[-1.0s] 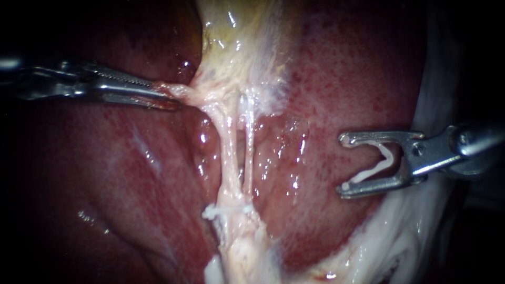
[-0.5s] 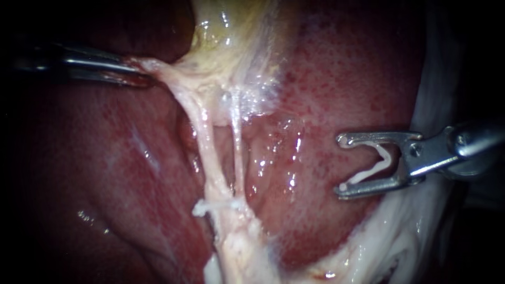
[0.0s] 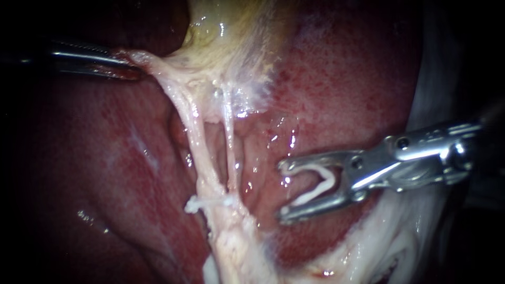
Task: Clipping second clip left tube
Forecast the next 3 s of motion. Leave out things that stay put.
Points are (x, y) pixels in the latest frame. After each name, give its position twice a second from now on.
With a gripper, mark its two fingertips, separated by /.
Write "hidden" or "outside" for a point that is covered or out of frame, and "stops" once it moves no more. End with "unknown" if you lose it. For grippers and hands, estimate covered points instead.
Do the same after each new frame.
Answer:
white surgical clip: (311, 185) (245, 195) (234, 192) (222, 190) (212, 190) (206, 204) (202, 215)
right gripper: (279, 166)/(280, 216) (219, 177)/(211, 223) (208, 178)/(200, 218) (198, 179)/(189, 212) (188, 183)/(180, 210) (179, 197)/(175, 223) (172, 209)/(170, 234)

